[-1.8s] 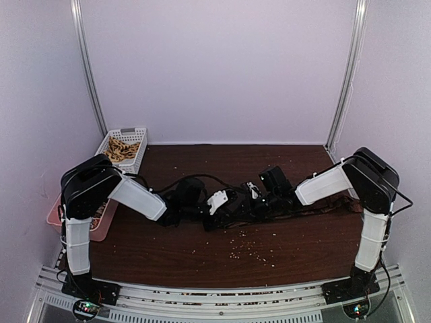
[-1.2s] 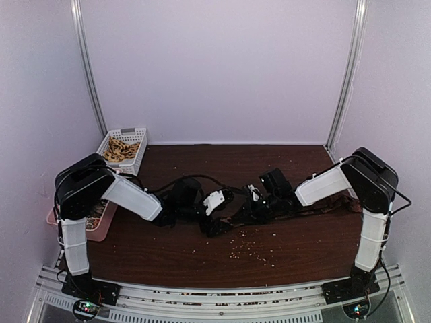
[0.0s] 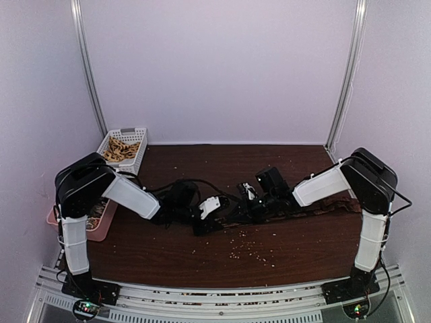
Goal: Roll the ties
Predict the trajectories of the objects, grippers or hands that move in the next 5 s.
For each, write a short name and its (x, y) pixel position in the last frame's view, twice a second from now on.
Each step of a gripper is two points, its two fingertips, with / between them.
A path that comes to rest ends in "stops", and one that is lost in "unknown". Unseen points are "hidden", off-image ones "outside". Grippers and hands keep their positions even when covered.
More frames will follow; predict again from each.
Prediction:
robot's left gripper: (221, 221)/(223, 228) (211, 217)/(217, 231) (221, 216)/(224, 223) (233, 214)/(235, 221) (231, 220)/(233, 225) (232, 219)/(234, 226) (228, 216)/(233, 229) (213, 193)/(226, 212) (230, 213)/(239, 232) (227, 222)/(229, 229) (213, 222)/(219, 237)
robot's right gripper: (228, 219)/(228, 219) (232, 222)/(232, 222) (232, 222)/(232, 222) (232, 222)/(232, 222) (233, 214)/(237, 217) (229, 215)/(233, 217) (234, 220)/(234, 220) (233, 219)/(233, 219) (232, 219)/(232, 219) (229, 221)/(229, 221) (231, 224)/(231, 224)

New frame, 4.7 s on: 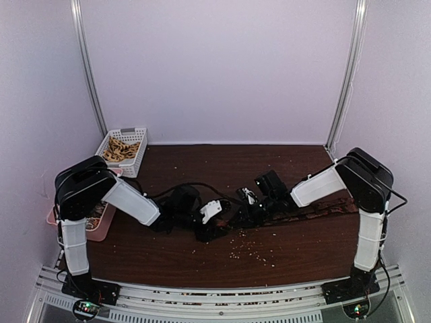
robot's left gripper: (222, 221)/(226, 234) (212, 222)/(218, 234) (221, 218)/(224, 225) (233, 216)/(236, 223) (230, 220)/(232, 227) (231, 220)/(233, 227) (231, 220)/(233, 227) (216, 219)/(223, 237) (232, 215)/(238, 229) (231, 225)/(233, 230) (231, 225)/(232, 230)

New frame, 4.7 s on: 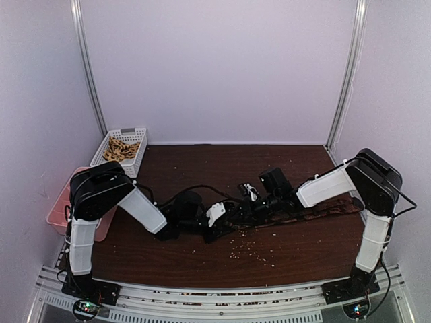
robot's left gripper: (231, 225)/(233, 230) (227, 226)/(230, 236) (203, 219)/(214, 240) (206, 213)/(219, 233) (222, 220)/(231, 235) (233, 222)/(238, 230) (225, 225)/(231, 238) (229, 228)/(231, 232) (226, 231)/(227, 235) (225, 231)/(227, 235) (218, 225)/(225, 242)
robot's right gripper: (228, 220)/(231, 221) (230, 224)/(230, 224) (234, 225)/(234, 225) (235, 226)/(235, 226) (237, 227)/(237, 227) (234, 226)/(234, 226) (231, 229)/(231, 229) (233, 227)/(234, 227) (226, 222)/(233, 223) (225, 227)/(225, 227) (233, 230)/(233, 230)

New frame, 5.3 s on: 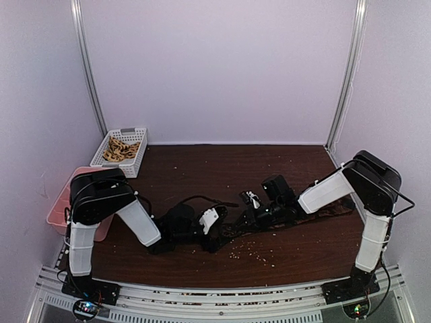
robot's left gripper: (224, 222)/(233, 239) (233, 225)/(237, 232) (227, 230)/(230, 236) (220, 228)/(227, 242) (223, 227)/(228, 237) (239, 217)/(244, 226) (221, 226)/(229, 240) (227, 225)/(232, 233) (241, 219)/(245, 226) (239, 221)/(243, 229) (238, 223)/(240, 229)
robot's right gripper: (233, 228)/(233, 228) (231, 226)/(231, 226) (231, 227)/(231, 227) (239, 227)/(239, 227) (239, 227)/(239, 227) (238, 227)/(238, 227) (238, 227)/(238, 227) (238, 227)/(238, 227) (239, 226)/(239, 226) (238, 226)/(238, 226) (239, 224)/(242, 226)

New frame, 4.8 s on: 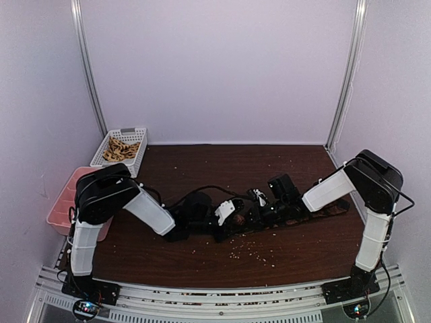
dark red patterned tie: (287, 217) (286, 218) (286, 218) (284, 220) (283, 220) (282, 222) (281, 223) (279, 223) (276, 223) (272, 223) (271, 223)
robot's left gripper: (240, 222)/(243, 228) (235, 225)/(237, 231) (236, 226)/(237, 232) (228, 224)/(232, 239) (233, 222)/(240, 241) (238, 232)/(240, 240) (237, 234)/(238, 241) (231, 230)/(233, 245) (203, 222)/(215, 244) (197, 218)/(211, 238) (216, 227)/(224, 241)
robot's right gripper: (238, 226)/(239, 226) (240, 220)/(247, 224) (235, 220)/(239, 222) (238, 224)/(238, 224) (240, 225)/(240, 226) (237, 230)/(238, 230) (234, 227)/(237, 229) (236, 230)/(236, 230) (239, 233)/(239, 233) (229, 231)/(229, 231) (224, 230)/(224, 230)

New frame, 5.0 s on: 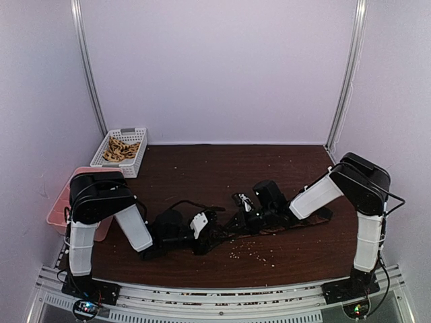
robot's left gripper: (217, 227)/(224, 240) (222, 230)/(224, 236) (223, 231)/(225, 237) (224, 231)/(226, 237) (224, 231)/(226, 237) (224, 231)/(226, 237) (217, 227)/(223, 244) (227, 221)/(235, 237) (232, 229)/(235, 234) (231, 231)/(233, 236) (230, 230)/(233, 239)
robot's right gripper: (224, 230)/(224, 230) (225, 229)/(228, 230) (231, 214)/(242, 215) (222, 230)/(227, 231) (221, 228)/(226, 229) (223, 226)/(223, 226) (235, 228)/(235, 228) (238, 230)/(238, 230) (238, 229)/(240, 230) (229, 224)/(237, 227) (232, 228)/(232, 228)

